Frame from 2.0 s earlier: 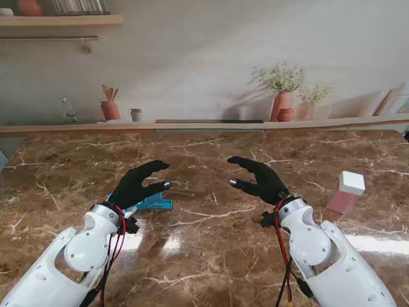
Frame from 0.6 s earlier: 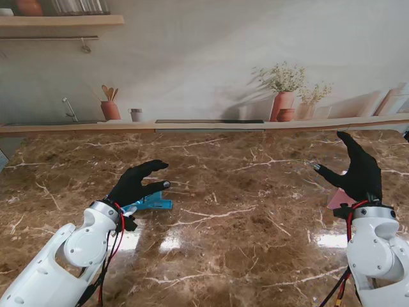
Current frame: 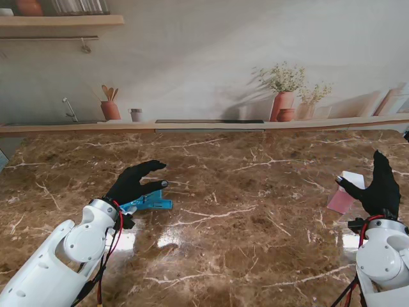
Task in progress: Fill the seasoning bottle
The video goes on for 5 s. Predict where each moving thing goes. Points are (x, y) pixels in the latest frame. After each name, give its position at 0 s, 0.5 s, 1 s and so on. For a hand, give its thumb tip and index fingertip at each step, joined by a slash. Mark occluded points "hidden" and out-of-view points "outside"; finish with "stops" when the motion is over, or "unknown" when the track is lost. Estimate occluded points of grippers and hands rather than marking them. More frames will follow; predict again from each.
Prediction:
clear bottle of pink seasoning: (344, 196) (344, 196) (343, 197) (337, 198) (331, 196) (326, 194) (321, 191) (301, 177) (260, 185) (236, 194) (224, 196)
white square cap: (351, 183) (351, 183) (350, 183) (344, 185) (338, 182) (333, 182) (329, 178) (306, 157) (258, 167) (227, 178) (213, 182)
left hand: (167, 184)/(166, 165) (167, 184)/(166, 165) (169, 183)/(168, 165) (171, 183)/(170, 166) (172, 183)/(171, 166) (172, 183)/(172, 167) (173, 183)/(173, 167) (174, 182)/(174, 166) (178, 184)/(187, 164) (191, 184)/(221, 162) (197, 185)/(226, 173)
right hand: (337, 178)/(376, 150) (339, 190)/(371, 171) (336, 199)/(366, 182) (325, 197)/(354, 185) (318, 196)/(347, 185) (312, 197)/(341, 185) (306, 193)/(337, 184) (286, 180)/(314, 164) (249, 194)/(268, 164) (224, 207)/(238, 172) (212, 210)/(226, 173)

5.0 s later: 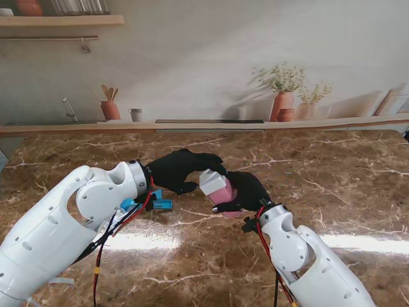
left hand: (197, 185)/(226, 173) (204, 186)/(227, 173) (213, 184)/(219, 167) (195, 175)/(226, 162) (199, 188)/(225, 173) (208, 178)/(220, 160) (192, 185)/(224, 170) (213, 172)/(208, 164) (200, 171)/(222, 150) (191, 181)/(226, 169) (199, 189)/(224, 173)

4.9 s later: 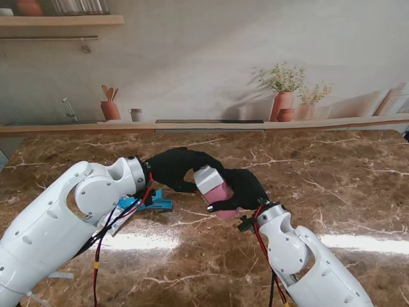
white square cap: (208, 180) (208, 178) (206, 176) (203, 168) (175, 158) (142, 189) (133, 233) (135, 249) (136, 256) stops
left hand: (197, 188)/(225, 174) (205, 193)/(218, 168) (210, 192)/(210, 163) (210, 183)/(203, 156) (183, 173)/(174, 147) (150, 205)/(145, 176) (135, 251)/(136, 219) (134, 267)/(140, 234) (134, 274)/(141, 240) (133, 274)/(142, 242) (132, 274)/(143, 244)

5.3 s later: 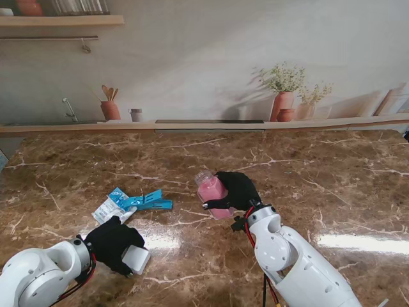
clear bottle of pink seasoning: (214, 195) (214, 191) stops
left hand: (131, 275)/(144, 246) (142, 248)/(148, 220) (153, 220)/(153, 192) (157, 213)/(156, 186) (159, 207)/(157, 182) (159, 208)/(157, 182) (157, 206)/(154, 180) (141, 198)/(135, 173) (132, 198)/(121, 177) (132, 201)/(116, 182) (136, 204)/(118, 185)
right hand: (203, 205)/(215, 173) (204, 201)/(216, 170) (206, 196)/(217, 166) (206, 196)/(217, 167) (208, 196)/(217, 168) (210, 198)/(208, 167) (216, 192)/(218, 154) (235, 190)/(237, 153) (242, 188)/(245, 153) stops

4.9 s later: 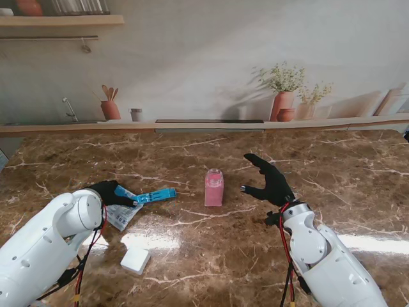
blue and white seasoning bag: (121, 208) (125, 208) (124, 202) (124, 202) (123, 194) (130, 178) (157, 176) (182, 181) (190, 181) (193, 178) (197, 171)
blue plastic clip: (153, 196) (153, 193) (151, 190) (148, 186) (147, 174) (157, 155) (191, 155) (219, 165) (226, 165) (230, 163) (237, 159)
left hand: (137, 203)/(118, 185) (131, 205)/(119, 188) (126, 197)/(119, 184) (125, 197)/(120, 184) (124, 188)/(121, 177) (132, 170)/(131, 158) (159, 166)/(160, 153) (186, 171)/(188, 159) (193, 173)/(194, 159) (196, 174)/(197, 157) (202, 180)/(200, 153)
right hand: (241, 188)/(243, 155) (242, 185)/(245, 155) (242, 184)/(245, 155) (241, 184)/(244, 155) (243, 182)/(244, 153) (242, 179)/(240, 143) (231, 187)/(221, 136) (224, 194)/(210, 143) (227, 185)/(214, 148) (233, 176)/(219, 149) (239, 173)/(225, 144)

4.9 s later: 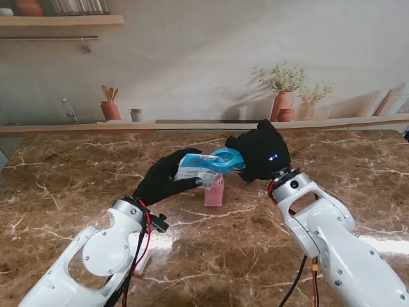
blue and white seasoning bag: (197, 172) (194, 168) (193, 168) (193, 167) (192, 166) (191, 166) (192, 166) (192, 169) (192, 170) (193, 172) (199, 172)
blue plastic clip: (238, 159) (233, 159) (233, 158) (232, 157) (234, 155) (250, 148) (286, 151) (293, 182) (290, 188) (288, 191) (288, 193)
left hand: (202, 181)/(201, 152) (201, 177)/(194, 157) (200, 176)/(194, 157) (200, 175)/(193, 156) (199, 175)/(192, 155) (196, 176)/(189, 154) (194, 177)/(189, 154) (193, 180)/(190, 157) (192, 180)/(190, 157) (193, 182)/(190, 159) (198, 184)/(193, 159)
right hand: (240, 173)/(226, 144) (236, 173)/(221, 142) (239, 170)/(225, 135) (240, 169)/(229, 135) (244, 167)/(236, 138) (261, 161)/(256, 131) (291, 165)/(295, 140) (297, 194)/(299, 172) (291, 201)/(295, 175) (278, 198)/(290, 168) (260, 178)/(277, 147)

